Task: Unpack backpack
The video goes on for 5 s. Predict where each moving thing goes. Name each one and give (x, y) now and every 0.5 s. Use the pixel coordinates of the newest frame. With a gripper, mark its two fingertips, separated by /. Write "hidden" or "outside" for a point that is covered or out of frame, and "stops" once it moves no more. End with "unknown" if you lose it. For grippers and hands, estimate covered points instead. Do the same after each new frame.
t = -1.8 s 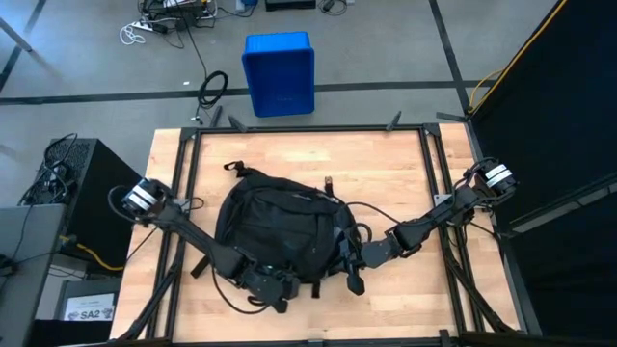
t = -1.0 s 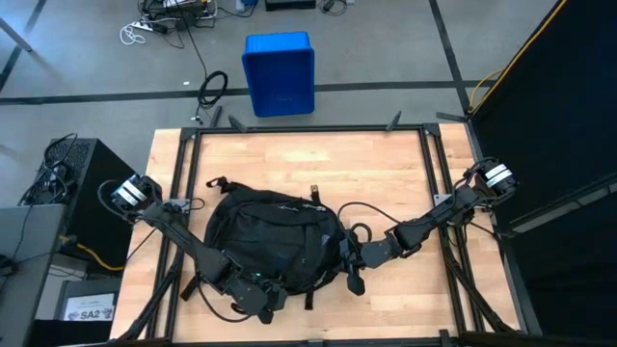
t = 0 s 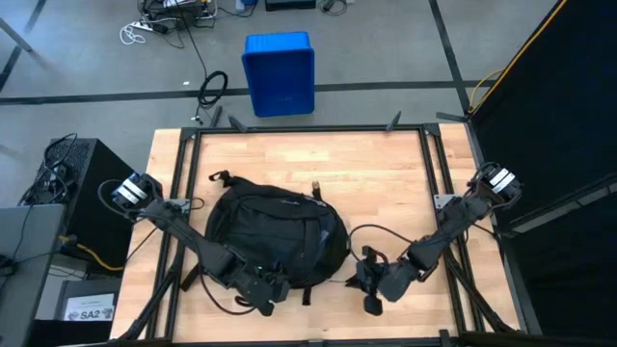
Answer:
robot's left gripper: (299, 280)/(299, 280) (299, 280)/(299, 280) (300, 283)/(300, 283) (298, 285)/(298, 285) (298, 286)/(298, 286) (297, 288)/(297, 288) (294, 295)/(294, 295) (294, 293)/(294, 293) (295, 290)/(295, 290) (301, 281)/(301, 281) (309, 278)/(309, 278)
robot's right gripper: (347, 284)/(347, 284) (349, 280)/(349, 280) (355, 262)/(355, 262) (359, 250)/(359, 250) (363, 237)/(363, 237) (367, 226)/(367, 226) (355, 244)/(355, 244) (355, 245)/(355, 245) (357, 248)/(357, 248) (357, 253)/(357, 253) (358, 255)/(358, 255)

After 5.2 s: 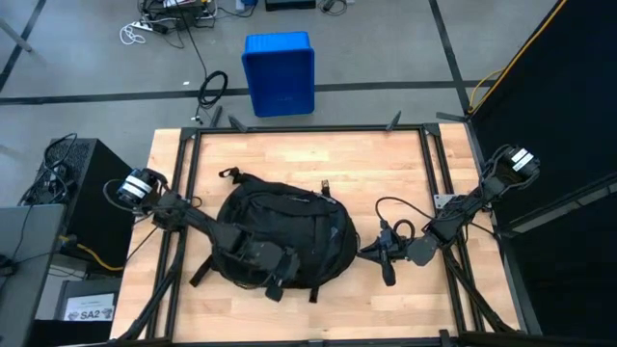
robot's left gripper: (310, 275)/(310, 275) (315, 272)/(314, 275) (322, 261)/(318, 275) (331, 264)/(324, 284) (332, 272)/(325, 293) (344, 264)/(340, 284) (347, 248)/(345, 266) (342, 245)/(341, 256) (337, 279)/(337, 279) (323, 305)/(323, 305) (317, 307)/(317, 307)
robot's right gripper: (358, 255)/(358, 254) (358, 255)/(358, 255) (358, 255)/(358, 255) (357, 255)/(357, 255) (358, 256)/(358, 256) (357, 255)/(357, 255) (357, 255)/(357, 255) (357, 255)/(357, 255) (355, 244)/(355, 244) (349, 216)/(349, 216) (346, 207)/(346, 207)

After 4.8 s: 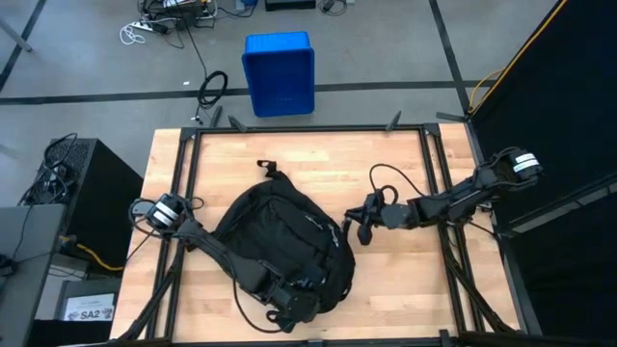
black backpack: (283, 246) (283, 245) (282, 243) (282, 237) (283, 234) stops
robot's left gripper: (317, 306)/(317, 306) (309, 307)/(309, 307) (306, 293)/(306, 293) (308, 266)/(308, 266) (310, 253)/(310, 253) (297, 236)/(297, 236) (279, 225)/(279, 225) (273, 224)/(273, 224) (273, 225)/(273, 225) (270, 219)/(270, 219) (263, 216)/(263, 216)
robot's right gripper: (347, 210)/(347, 210) (345, 196)/(345, 196) (339, 223)/(339, 219) (346, 262)/(345, 257) (340, 250)/(341, 246) (344, 249)/(344, 246) stops

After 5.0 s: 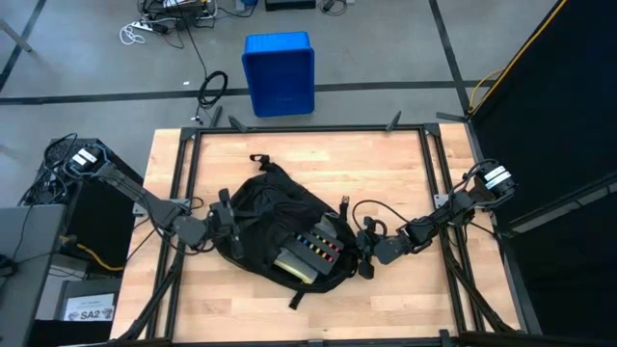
robot's left gripper: (263, 216)/(263, 216) (262, 212)/(263, 216) (260, 204)/(264, 215) (255, 191)/(259, 204) (285, 223)/(288, 239) (312, 249)/(313, 265) (313, 252)/(315, 268) (316, 255)/(317, 271) (311, 246)/(313, 260) (310, 246)/(311, 251) (309, 240)/(309, 240)

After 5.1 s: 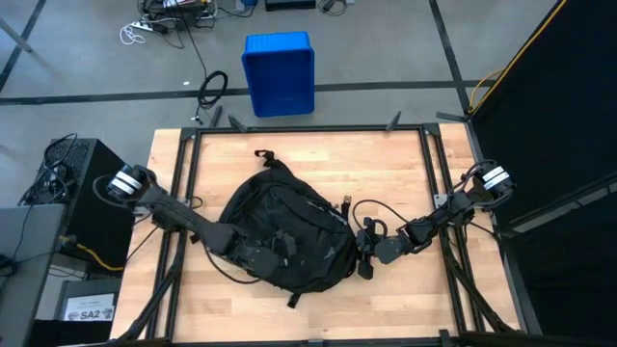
robot's left gripper: (307, 238)/(307, 238) (314, 287)/(313, 293) (320, 267)/(319, 289) (322, 260)/(322, 262) (293, 217)/(293, 217) (249, 191)/(249, 191) (243, 196)/(244, 196) (243, 188)/(251, 197) (237, 163)/(253, 176) (237, 150)/(256, 165) (282, 229)/(283, 255)

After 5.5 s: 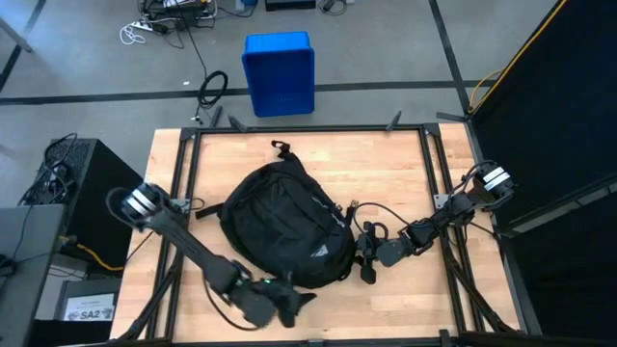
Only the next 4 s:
black backpack: (287, 224) (287, 224) (288, 224) (289, 224) (289, 224) (291, 228) (296, 234) stops
robot's left gripper: (319, 270)/(318, 292) (320, 236)/(322, 250) (300, 220)/(300, 220) (256, 175)/(256, 175) (243, 181)/(243, 181) (250, 192)/(250, 192) (263, 200)/(263, 200) (266, 199)/(266, 200) (267, 184)/(271, 193)
robot's right gripper: (345, 258)/(345, 251) (345, 258)/(345, 251) (346, 260)/(346, 253) (346, 263)/(347, 255) (348, 267)/(348, 259) (349, 270)/(348, 260) (331, 240)/(330, 231) (296, 212)/(297, 206) (298, 208)/(299, 204)

